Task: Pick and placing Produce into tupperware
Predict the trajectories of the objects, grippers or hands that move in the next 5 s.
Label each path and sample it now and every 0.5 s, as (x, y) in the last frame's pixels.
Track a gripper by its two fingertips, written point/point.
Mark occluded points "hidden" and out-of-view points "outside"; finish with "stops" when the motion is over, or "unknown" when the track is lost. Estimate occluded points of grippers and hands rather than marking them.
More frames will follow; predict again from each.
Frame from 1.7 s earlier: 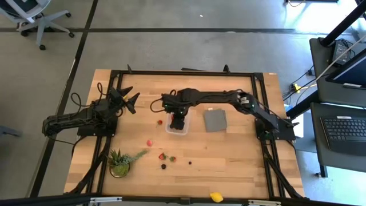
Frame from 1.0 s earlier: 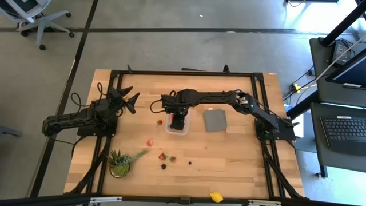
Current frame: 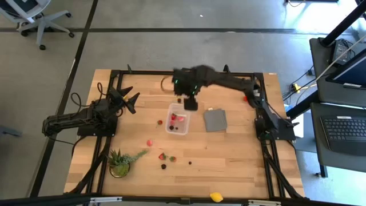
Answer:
robot's right gripper: (186, 102)/(186, 93) (186, 93)/(186, 86) (194, 99)/(191, 92) (191, 98)/(188, 91) (192, 101)/(189, 94) (192, 99)/(190, 95) (191, 97)/(191, 96) (191, 97)/(191, 96) (192, 99)/(190, 95) (189, 99)/(187, 94) (187, 101)/(185, 97)

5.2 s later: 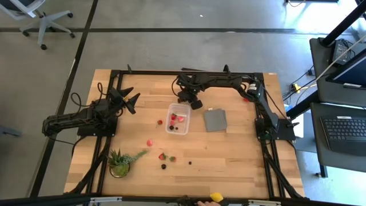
robot's right gripper: (187, 101)/(186, 97) (187, 100)/(186, 98) (188, 98)/(187, 96) (179, 101)/(179, 97) (179, 116)/(178, 113) (179, 118)/(178, 113) (177, 107)/(175, 101) (178, 92)/(177, 87) (176, 100)/(178, 95) (173, 102)/(175, 99) (167, 95)/(172, 93)

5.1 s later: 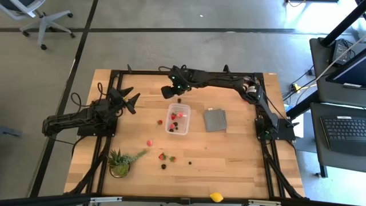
robot's right gripper: (166, 94)/(171, 93) (169, 93)/(174, 91) (170, 93)/(176, 92) (170, 95)/(179, 94) (172, 95)/(181, 95) (174, 100)/(183, 100) (174, 98)/(182, 97) (174, 101)/(182, 100) (176, 102)/(184, 101) (179, 102)/(184, 101) (180, 102)/(183, 101)

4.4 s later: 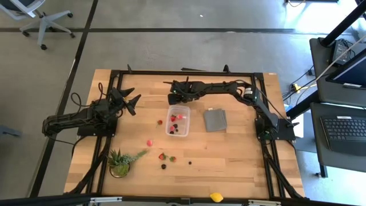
robot's right gripper: (178, 102)/(184, 101) (180, 102)/(183, 101) (180, 101)/(183, 100) (179, 98)/(182, 96) (177, 119)/(180, 117) (177, 125)/(181, 123) (184, 129)/(188, 124) (189, 153)/(192, 147) (190, 163)/(191, 152) (190, 168)/(191, 157) (191, 168)/(191, 160)

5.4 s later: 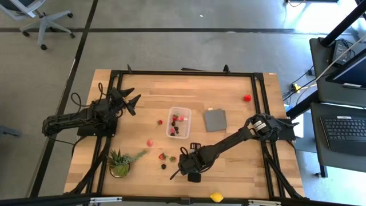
robot's left gripper: (135, 89)/(140, 95) (135, 89)/(140, 95) (135, 89)/(140, 95) (135, 89)/(140, 95) (135, 89)/(140, 95) (145, 106)/(144, 116) (146, 109)/(144, 118) (151, 107)/(152, 117) (157, 110)/(158, 120) (160, 116)/(162, 125) (158, 116)/(161, 125)
robot's right gripper: (191, 165)/(191, 163) (188, 147)/(188, 146) (181, 127)/(182, 125) (180, 127)/(183, 121) (178, 124)/(183, 114) (193, 133)/(200, 122) (205, 145)/(212, 134) (204, 138)/(212, 130) (200, 127)/(208, 120) stops

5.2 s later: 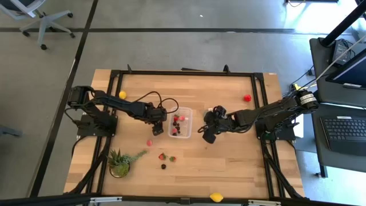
robot's left gripper: (158, 116)/(161, 125) (159, 120)/(161, 126) (160, 120)/(161, 123) (169, 107)/(170, 110) (179, 117)/(180, 121) (175, 115)/(176, 121) (150, 120)/(153, 126) (145, 134)/(150, 138) (146, 139)/(152, 143) stops

